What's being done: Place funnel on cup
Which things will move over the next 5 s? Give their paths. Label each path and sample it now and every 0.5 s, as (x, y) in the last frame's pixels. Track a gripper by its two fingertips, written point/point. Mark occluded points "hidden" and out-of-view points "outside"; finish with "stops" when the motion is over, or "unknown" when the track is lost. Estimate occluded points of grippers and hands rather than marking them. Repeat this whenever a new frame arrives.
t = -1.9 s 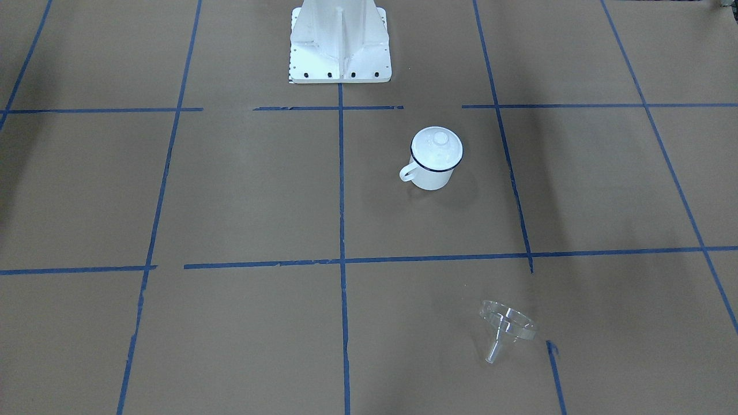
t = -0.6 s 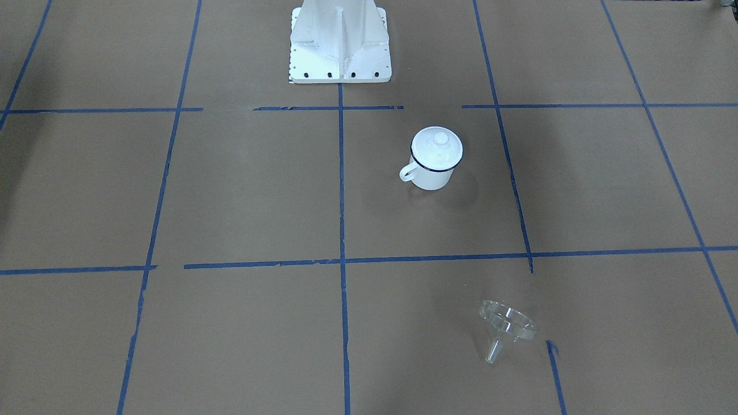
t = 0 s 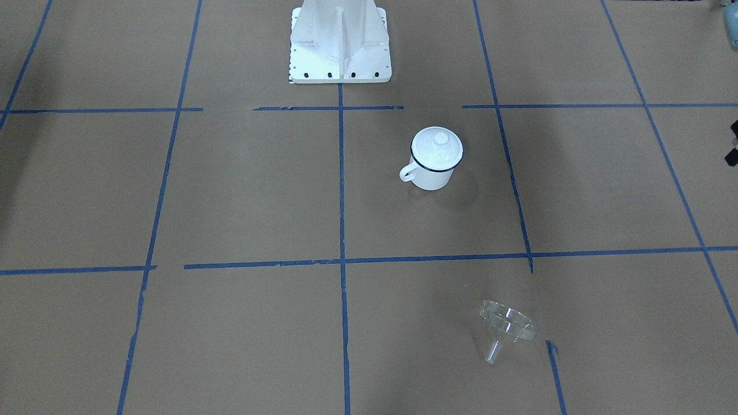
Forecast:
white round lid: (437, 146) (437, 146) (437, 146) (437, 146) (437, 146) (437, 146) (436, 147) (435, 148) (457, 129) (476, 117) (481, 125)
robot's left gripper: outside/(727, 164) (619, 166)/(575, 155) (511, 148)/(468, 146) (473, 146)/(432, 150) (466, 145)/(426, 150) (459, 142)/(422, 145) (456, 142)/(422, 146) (447, 145)/(431, 146) (458, 128)/(442, 129) (514, 102)/(497, 100) (518, 128)/(503, 126)

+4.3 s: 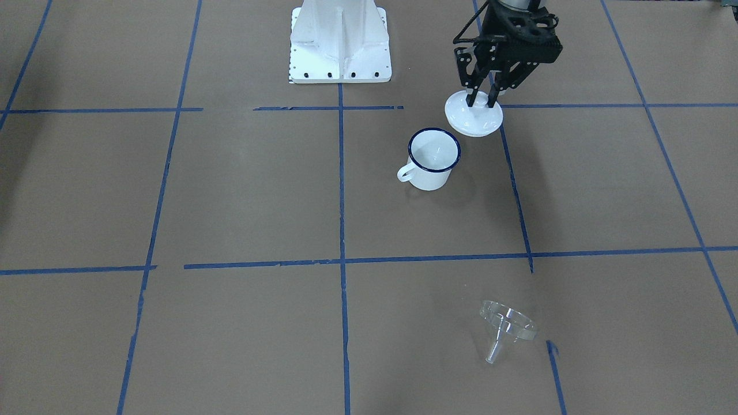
white round lid: (474, 114) (479, 122) (485, 129) (490, 137) stops
robot's left gripper: (490, 107)/(472, 106) (525, 117)/(510, 115) (506, 132)/(492, 130) (501, 135)/(488, 133) (500, 137)/(487, 135) (504, 138)/(481, 135) (521, 139)/(484, 135) (528, 159)/(497, 159) (513, 214)/(500, 223) (511, 284)/(508, 302) (512, 314)/(510, 334)

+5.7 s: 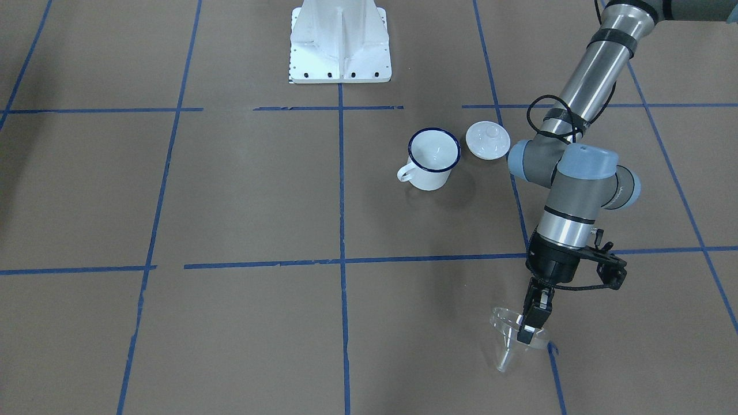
clear funnel: (514, 334) (504, 306) (493, 278) (488, 215) (483, 142) (452, 136) (441, 140) (439, 144) stops
robot's left gripper: (524, 339)/(524, 343) (526, 341)/(526, 342) (501, 288)/(500, 289) (486, 189)/(485, 190) (455, 135)/(454, 135) (423, 139)/(422, 140) (415, 151)/(414, 152) (420, 158)/(418, 159) (418, 155)/(414, 156) (432, 136)/(397, 146) (531, 142)/(483, 143)

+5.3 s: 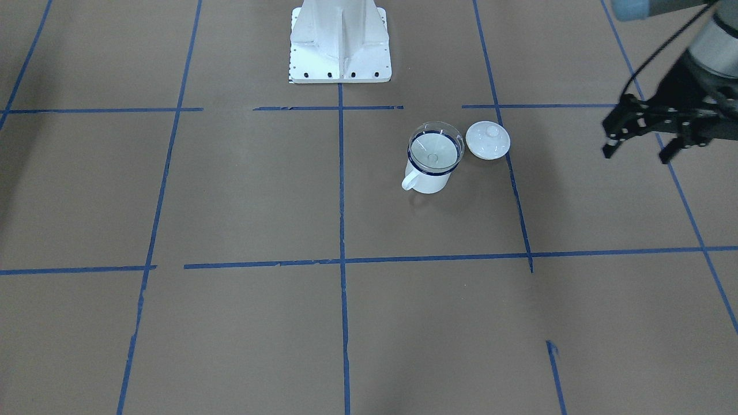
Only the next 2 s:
robot's left gripper: (658, 160)/(605, 155) outside outside stops

